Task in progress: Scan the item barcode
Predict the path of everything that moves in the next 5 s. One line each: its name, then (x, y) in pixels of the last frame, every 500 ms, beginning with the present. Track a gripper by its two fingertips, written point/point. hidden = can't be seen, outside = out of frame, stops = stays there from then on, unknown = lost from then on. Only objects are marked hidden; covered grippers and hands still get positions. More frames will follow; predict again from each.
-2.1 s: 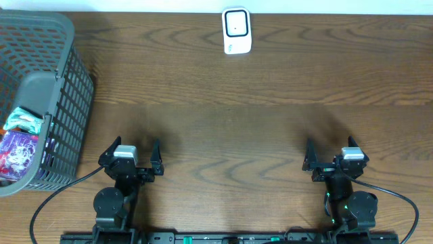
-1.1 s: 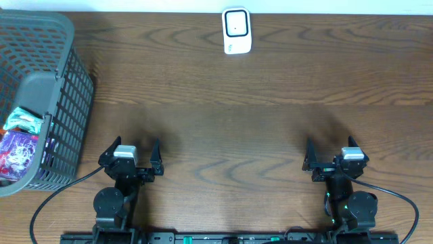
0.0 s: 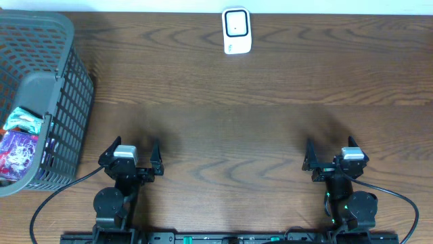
left gripper: (120, 136)/(158, 139) (120, 136)/(158, 139) (120, 136)/(158, 139) (132, 136)/(167, 142) (141, 130)/(178, 153) (119, 113)/(168, 142) (64, 39)/(122, 44) outside outside outside (12, 140)/(41, 133)

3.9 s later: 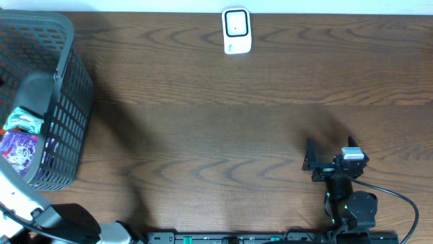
purple packet: (18, 156) (21, 154) (23, 152) hidden hidden (35, 140) (55, 118) stops
left gripper: outside outside (12, 140)/(41, 133) (16, 141)/(41, 133) (22, 143)/(43, 134) (21, 134)/(38, 125) (9, 107)/(25, 96) (14, 114)/(37, 98) (24, 121)/(48, 103) (34, 121)/(50, 107) (38, 117)/(48, 109)

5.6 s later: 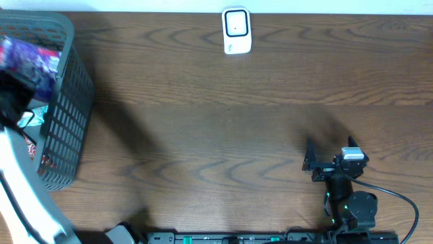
purple packet: (27, 68) (39, 43) (165, 64) (223, 88) (249, 99) (250, 101) stops
left gripper: (16, 84)/(26, 79) (31, 62)/(41, 61) (148, 70)/(153, 76) (209, 86)/(211, 93) (228, 87)/(229, 98) (193, 65)/(197, 81) (158, 43)/(164, 64) (76, 40)/(90, 61) (3, 100)/(22, 92) (7, 117)/(26, 105) (16, 120)/(29, 109)

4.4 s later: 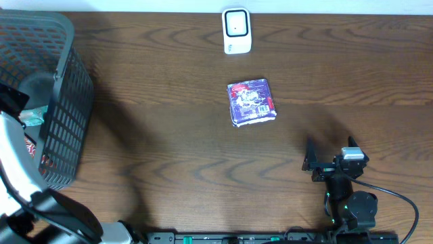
purple packet: (252, 102) (252, 102) (252, 102) (252, 102) (252, 102) (252, 102) (252, 102) (253, 102) (259, 102) (265, 102) (270, 102)
teal packet: (22, 119) (23, 119) (24, 120) (24, 120) (9, 80) (98, 47) (192, 74) (205, 102) (217, 104) (229, 105) (239, 108)
left gripper: (5, 117)/(26, 104) (14, 120)/(29, 108) (22, 123)/(31, 112) (26, 124)/(32, 114) (8, 88)/(16, 79) (96, 50)/(103, 55) (191, 76)/(194, 84) (205, 97)/(206, 105) (218, 99)/(218, 107) (231, 101)/(230, 109) (237, 95)/(234, 110)

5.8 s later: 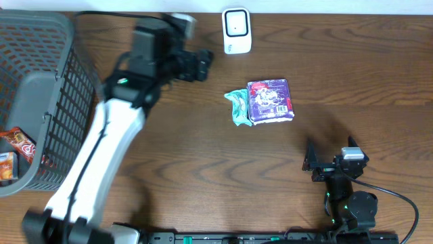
red-brown candy bar: (24, 146) hidden (24, 146) (24, 146) (24, 146) (24, 146) (24, 146) (25, 147) (27, 147) (28, 147) (13, 110)
left gripper: (210, 54)/(206, 77) (89, 37)/(102, 53) (15, 73)/(38, 69) (9, 107)/(32, 93) (11, 118)/(33, 102) (18, 130)/(39, 113) (21, 144)/(40, 127) (21, 149)/(36, 134) (23, 148)/(34, 137) (24, 148)/(31, 140) (11, 116)/(17, 109)

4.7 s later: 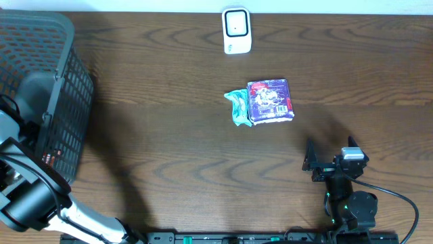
red-brown candy bar: (28, 147) (3, 86) (60, 33) (144, 54) (204, 87) (216, 106) (219, 104) (223, 106) stops
left gripper: (24, 148)/(31, 140) (1, 95)/(8, 88) (58, 41)/(66, 45) (145, 60)/(149, 67) (208, 88)/(208, 97) (220, 103)/(218, 112) (224, 100)/(220, 115) (222, 87)/(218, 104) (130, 43)/(138, 68) (80, 67)/(94, 83) (46, 111)/(63, 112)

